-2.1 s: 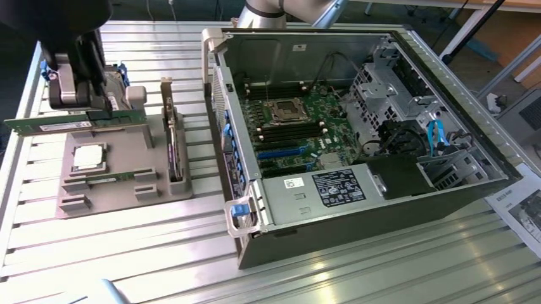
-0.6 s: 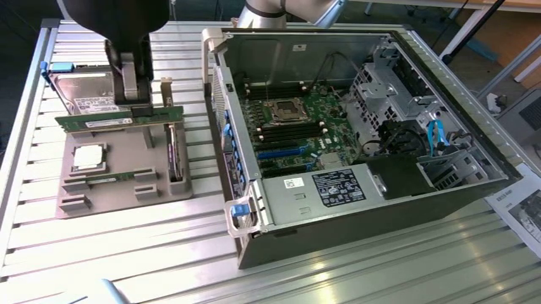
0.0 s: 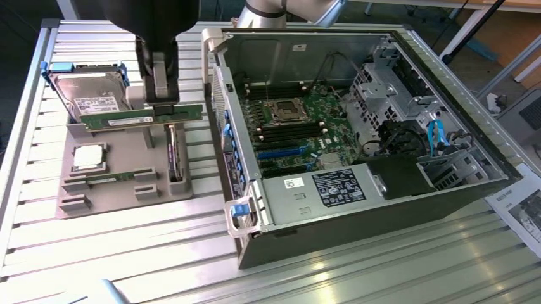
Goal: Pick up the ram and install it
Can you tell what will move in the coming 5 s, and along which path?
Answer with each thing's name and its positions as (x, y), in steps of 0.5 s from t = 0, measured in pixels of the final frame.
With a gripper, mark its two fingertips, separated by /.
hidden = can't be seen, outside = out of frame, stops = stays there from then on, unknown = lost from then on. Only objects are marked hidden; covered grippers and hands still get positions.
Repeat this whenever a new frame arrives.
green RAM stick: (142, 117) (161, 115) (180, 114) (199, 112) (212, 111) (226, 110) (239, 110) (253, 108) (266, 107) (279, 106) (292, 105)
black robot gripper: (164, 113)/(164, 109) (182, 112)/(182, 108) (200, 111)/(200, 107) (219, 110)/(219, 106) (232, 109)/(232, 104) (245, 107)/(245, 103) (259, 106)/(259, 102) (272, 105)/(272, 101) (286, 105)/(286, 101) (298, 104)/(298, 99) (311, 102)/(311, 98)

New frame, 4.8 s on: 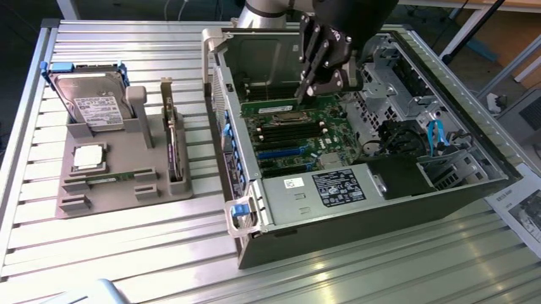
green RAM stick: (287, 106) (299, 104) (307, 104) (314, 103) (314, 103) (314, 102) (315, 100) (321, 99) (322, 97) (320, 94) (318, 89)
black robot gripper: (306, 103)/(306, 99) (318, 102)/(318, 97) (326, 101)/(326, 97) (333, 101)/(333, 97) (333, 101)/(333, 97) (333, 99)/(333, 95) (333, 98)/(333, 94) (339, 97)/(339, 92) (340, 94)/(340, 90) (338, 91)/(338, 87) (336, 86)/(336, 82)

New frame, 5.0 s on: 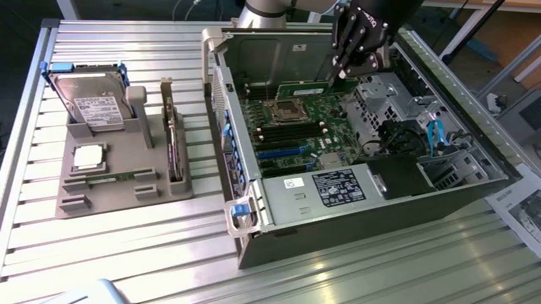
green RAM stick: (318, 89) (315, 82) (315, 78) (313, 75) (312, 72) (311, 70) (311, 70) (311, 70) (311, 71) (311, 73) (311, 76)
black robot gripper: (336, 86)/(336, 82) (333, 79)/(333, 75) (331, 75)/(331, 71) (329, 72)/(329, 68) (328, 69)/(328, 65) (326, 67)/(326, 63) (326, 67)/(326, 63) (327, 67)/(327, 63) (327, 67)/(327, 63) (327, 70)/(327, 66) (326, 73)/(326, 69)

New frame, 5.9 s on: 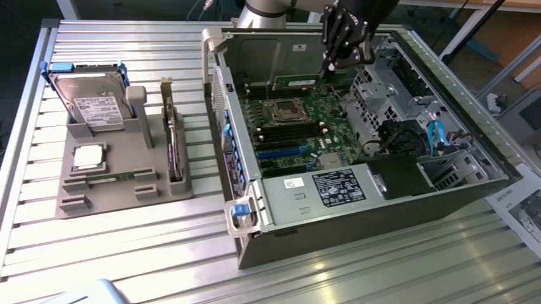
green RAM stick: (310, 80) (309, 84) (308, 88) (307, 92) (306, 96) (305, 100) (303, 104) (303, 107) (303, 109) stops
black robot gripper: (325, 79)/(325, 74) (324, 82)/(324, 78) (323, 86)/(323, 82) (321, 90)/(321, 86) (319, 95)/(319, 91) (318, 99)/(318, 95) (316, 103)/(316, 99) (315, 106)/(315, 103) (315, 108)/(315, 105) stops

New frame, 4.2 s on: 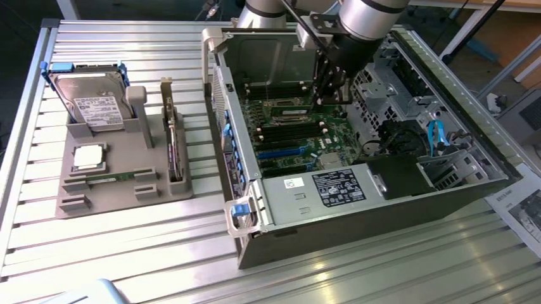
green RAM stick: (303, 110) (303, 111) (303, 111) (303, 112) (303, 113) (303, 114) (303, 116) (302, 117) (301, 119) (299, 121) (298, 123)
black robot gripper: (315, 109)/(315, 106) (316, 110)/(316, 106) (316, 111)/(316, 107) (316, 111)/(316, 108) (316, 112)/(316, 109) (316, 113)/(316, 110) (315, 115)/(315, 111) (314, 116)/(314, 113) (313, 118)/(313, 114) (312, 120)/(312, 117) (311, 122)/(311, 119)

